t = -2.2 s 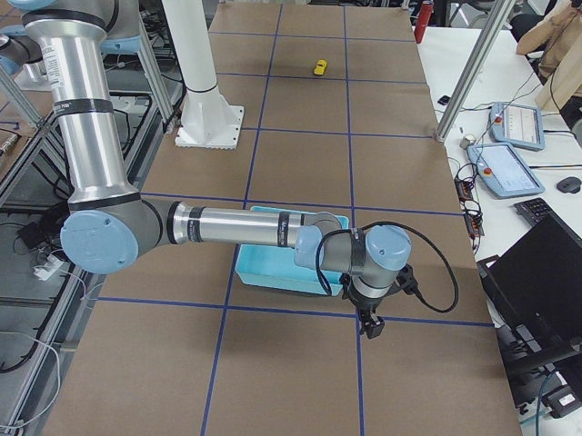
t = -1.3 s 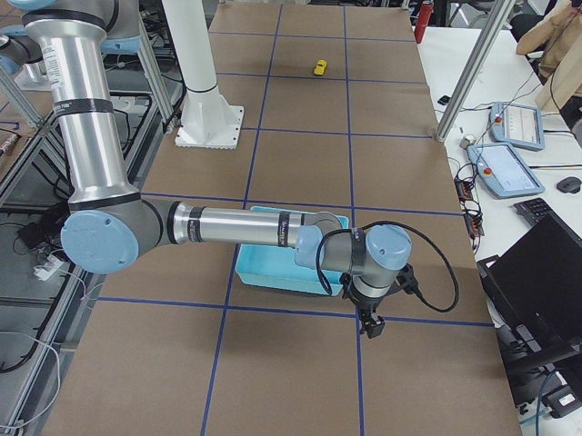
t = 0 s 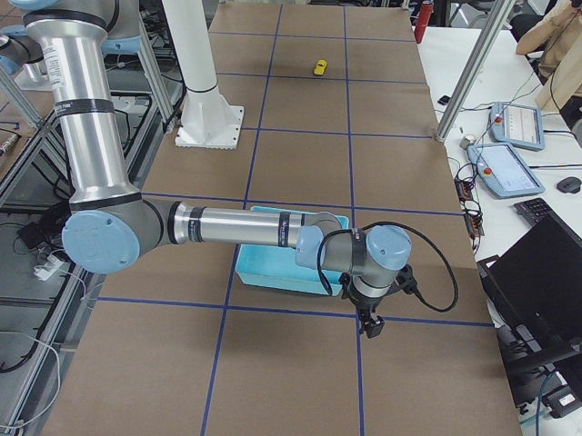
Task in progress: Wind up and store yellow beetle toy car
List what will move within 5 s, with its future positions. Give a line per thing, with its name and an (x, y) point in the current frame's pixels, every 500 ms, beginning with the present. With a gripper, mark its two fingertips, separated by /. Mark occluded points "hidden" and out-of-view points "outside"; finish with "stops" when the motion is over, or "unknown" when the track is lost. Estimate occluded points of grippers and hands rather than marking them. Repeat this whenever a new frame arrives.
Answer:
robot's left gripper: outside/(324, 3) outside/(324, 3) outside/(324, 3) outside/(324, 3) outside/(324, 3) outside/(324, 2) outside/(324, 2) outside/(326, 1) outside/(328, 1) (339, 5)/(327, 12) (341, 17)/(327, 23)

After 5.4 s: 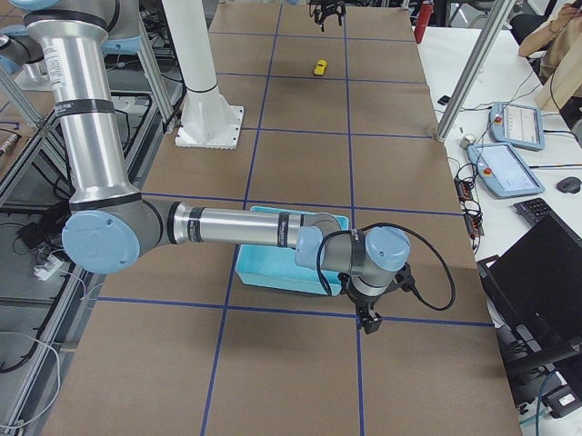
robot's left gripper: (340, 30)/(324, 36) (332, 49)/(316, 54) (328, 56)/(311, 59) (322, 64)/(304, 64) (318, 69)/(301, 69) (320, 70)/(304, 70) (324, 70)/(307, 70) (325, 72)/(309, 71) (330, 71)/(314, 71) stops

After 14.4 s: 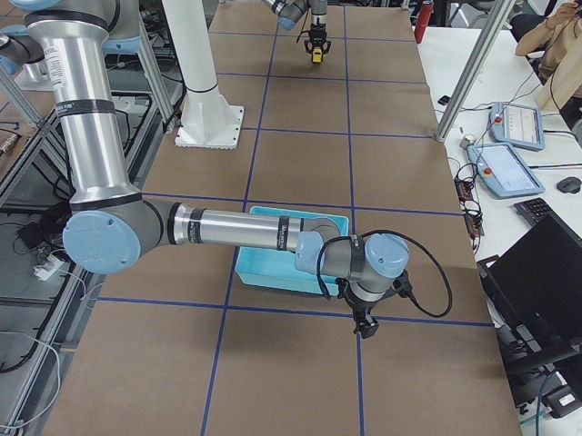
yellow beetle toy car: (316, 55) (316, 55) (316, 54) (316, 56) (316, 64) (312, 100) (304, 162) (300, 201) (299, 211) hidden hidden
robot's left gripper: (322, 67)/(313, 67) (322, 67)/(313, 67) (322, 67)/(313, 67) (322, 66)/(313, 66) (326, 63)/(311, 64) (326, 62)/(310, 63) (327, 58)/(311, 60) (329, 51)/(314, 54) (328, 44)/(316, 49) (326, 33)/(317, 38) (324, 20)/(319, 25)
robot's right gripper: (341, 299)/(356, 331) (341, 299)/(356, 331) (340, 300)/(356, 332) (340, 300)/(355, 332) (340, 301)/(355, 332) (340, 301)/(355, 332) (339, 306)/(355, 338) (339, 308)/(355, 339) (339, 307)/(355, 338) (344, 297)/(362, 327) (353, 253)/(376, 275)

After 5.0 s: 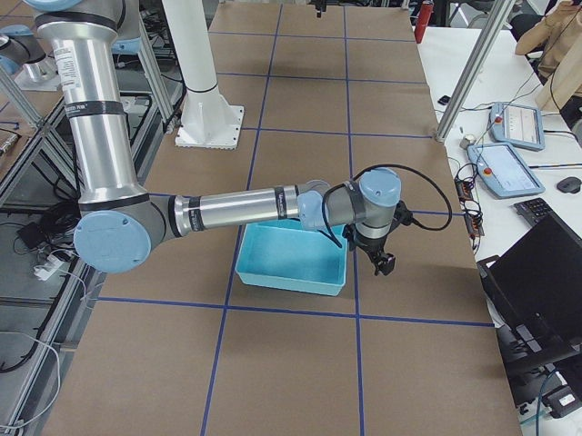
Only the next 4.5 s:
robot's left gripper: (324, 20)/(319, 26) (323, 8)/(320, 13) outside/(319, 3) outside outside/(315, 2) stops
robot's right gripper: (353, 255)/(376, 277) (356, 210)/(382, 224) (335, 185)/(360, 193) (309, 175)/(333, 179) (305, 177)/(329, 178) (294, 192)/(318, 192) (293, 195)/(316, 193) (291, 198)/(315, 195) (289, 203)/(313, 202) (287, 208)/(311, 209)

